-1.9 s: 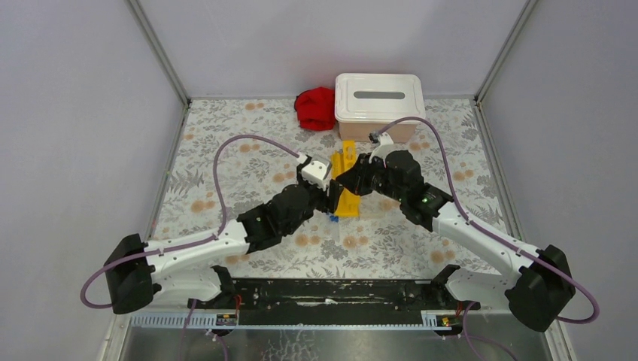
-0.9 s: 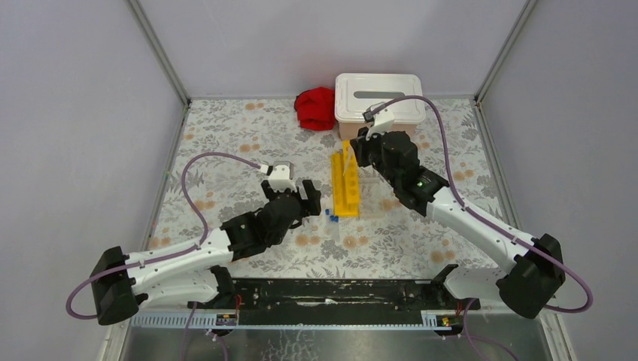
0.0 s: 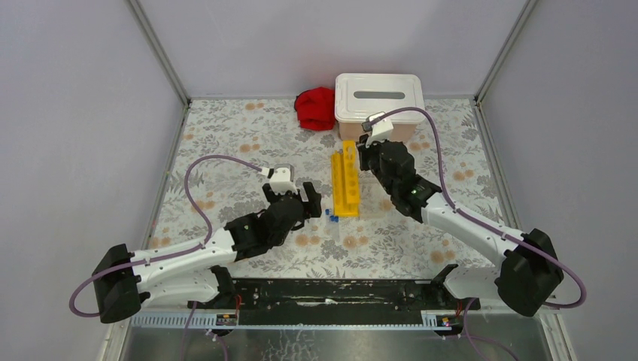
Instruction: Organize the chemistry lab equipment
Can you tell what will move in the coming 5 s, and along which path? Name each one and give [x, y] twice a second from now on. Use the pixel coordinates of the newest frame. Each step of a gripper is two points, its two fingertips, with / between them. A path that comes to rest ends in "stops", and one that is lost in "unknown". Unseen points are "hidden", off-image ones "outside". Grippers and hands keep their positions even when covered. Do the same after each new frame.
yellow test tube rack: [346, 180] [346, 180] [346, 180] [346, 180] [346, 180] [346, 180] [346, 180] [342, 180] [337, 180] [331, 178] [323, 175]
clear glass test tube: [355, 151] [351, 151] [349, 149] [349, 149] [349, 149] [349, 149] [349, 149] [347, 149] [345, 148] [342, 146] [335, 144]
robot's left gripper: [294, 195]/[320, 195] [293, 195]/[319, 195] [292, 194]/[318, 193] [291, 195]/[318, 194] [292, 201]/[319, 200] [291, 211]/[314, 210] [294, 214]/[315, 214] stops
robot's right gripper: [358, 142]/[358, 142] [353, 156]/[353, 155] [351, 160]/[351, 159] [348, 162]/[356, 159] [353, 158]/[366, 154] [368, 162]/[368, 162] [370, 166]/[370, 166] [358, 167]/[358, 167] [350, 166]/[350, 166] [344, 167]/[344, 167] [335, 166]/[335, 166]

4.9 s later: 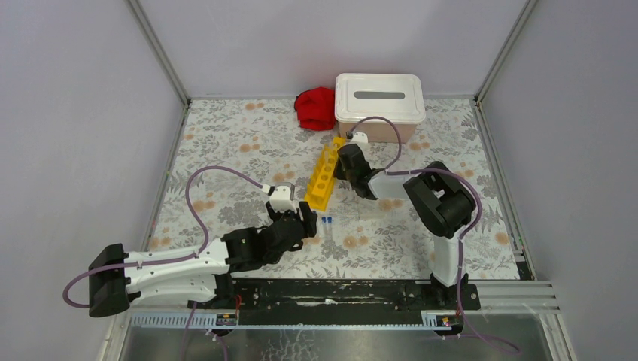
yellow test tube rack: [325, 176] [312, 173] [294, 170] [277, 168] [269, 168] stops
clear glass test tube: [337, 145] [321, 142] [302, 139] [284, 137] [276, 137] stops
robot's left gripper: [297, 214]/[317, 215] [297, 214]/[316, 215] [294, 213]/[313, 214] [290, 214]/[310, 214] [286, 216]/[306, 215] [287, 216]/[312, 214] [300, 220]/[327, 221] [305, 221]/[325, 218] [305, 222]/[319, 219] [306, 223]/[319, 220] [312, 221]/[315, 221]
robot's right gripper: [337, 166]/[337, 166] [323, 164]/[323, 164] [304, 162]/[304, 162] [286, 161]/[286, 161] [281, 162]/[281, 162] [290, 165]/[295, 164] [315, 164]/[322, 163] [333, 173]/[340, 173] [343, 180]/[349, 180] [347, 178]/[354, 178] [349, 182]/[356, 182]

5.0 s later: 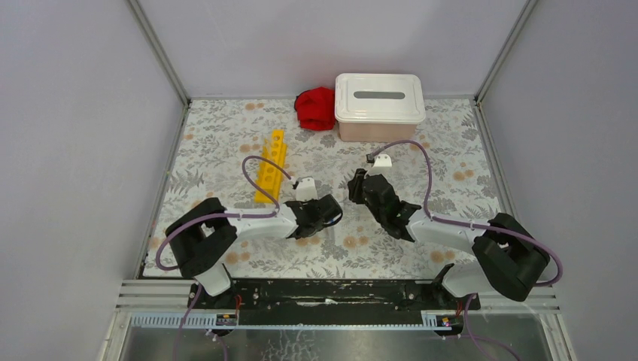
blue-capped test tube: hidden hidden hidden [341, 226] [346, 228] [348, 230] [348, 232] [349, 235] [350, 237] [345, 231] [346, 209]
robot's left gripper: [312, 221]/[315, 221] [309, 223]/[311, 223] [334, 222]/[335, 223] [342, 223]/[343, 224] [347, 223]/[349, 225] [348, 226]/[350, 228] [346, 228]/[348, 230] [348, 233]/[350, 235] [347, 231]/[349, 233] [336, 218]/[350, 233] [315, 208]/[340, 223]
robot's right gripper: [349, 182]/[356, 182] [351, 185]/[361, 185] [350, 197]/[360, 197] [353, 220]/[362, 221] [352, 225]/[360, 225] [351, 228]/[358, 228] [348, 227]/[355, 228] [347, 225]/[352, 225] [349, 225]/[351, 225] [349, 223]/[350, 223] [347, 198]/[349, 198]

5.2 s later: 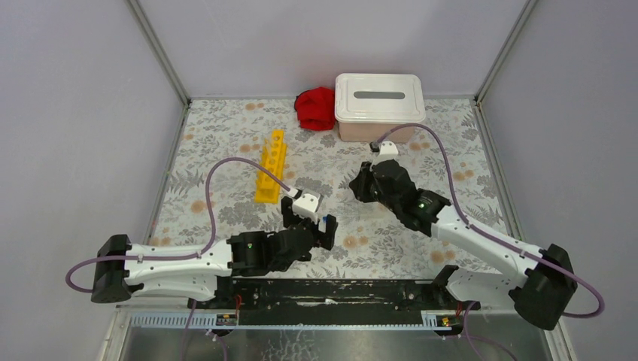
blue-capped test tube: [350, 194] [358, 187] [363, 186] [364, 186] [365, 184] hidden hidden hidden [367, 182] stops
robot's left gripper: [309, 211]/[337, 223] [305, 216]/[333, 224] [304, 216]/[333, 223] [303, 215]/[331, 223] [302, 215]/[330, 221] [304, 214]/[332, 221] [303, 214]/[331, 220] [300, 217]/[328, 222] [307, 226]/[329, 228] [313, 227]/[326, 228] [317, 228]/[328, 228]
robot's right gripper: [352, 184]/[354, 183] [362, 168]/[365, 168] [370, 168]/[373, 168] [367, 170]/[371, 170] [367, 169]/[370, 169] [366, 174]/[369, 174] [363, 176]/[370, 175] [363, 173]/[373, 171] [366, 161]/[377, 160] [369, 171]/[380, 169] [370, 172]/[380, 171]

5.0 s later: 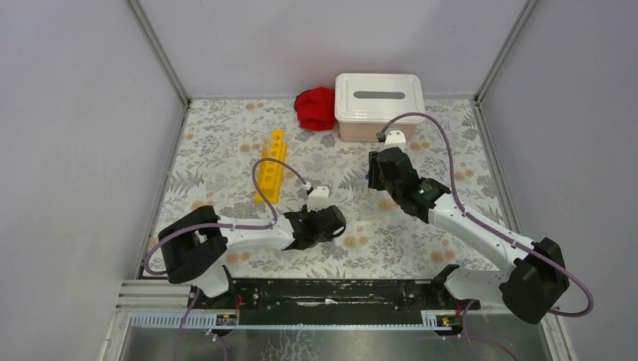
blue-capped test tube: hidden hidden hidden [321, 217] [329, 222] [337, 226] [338, 230] [337, 232] [337, 232] [339, 229] [352, 213]
robot's left gripper: [317, 228]/[328, 228] [319, 229]/[328, 229] [320, 230]/[322, 230] [320, 222]/[322, 223] [333, 234]/[335, 236] [337, 232]/[339, 233] [339, 232]/[341, 234] [341, 234]/[342, 235] [340, 234]/[341, 236] [331, 222]/[345, 237] [317, 214]/[339, 230]
robot's right gripper: [370, 172]/[380, 171] [371, 175]/[381, 174] [372, 173]/[382, 172] [363, 191]/[373, 190] [352, 219]/[360, 218] [346, 225]/[352, 225] [343, 225]/[348, 225] [342, 226]/[345, 226] [343, 227]/[344, 227] [343, 226]/[344, 226] [356, 203]/[358, 203]

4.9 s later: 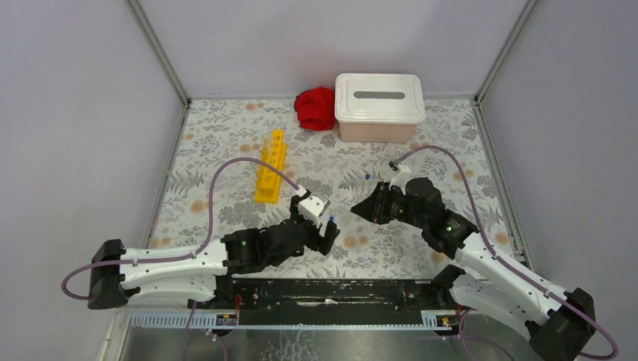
blue-capped test tube: [347, 214] [380, 202] [386, 202] hidden hidden hidden hidden hidden hidden hidden hidden
robot's left gripper: [319, 214]/[340, 231] [317, 223]/[340, 235] [321, 232]/[341, 240] [319, 227]/[338, 233] stops
robot's right gripper: [353, 208]/[355, 208] [381, 190]/[384, 190] [390, 186]/[393, 186] [382, 176]/[385, 175] [378, 171]/[381, 171] [376, 172]/[379, 172] [378, 173]/[380, 173] [378, 172]/[381, 172] [379, 173]/[381, 173] [380, 175]/[382, 175] [378, 179]/[381, 179]

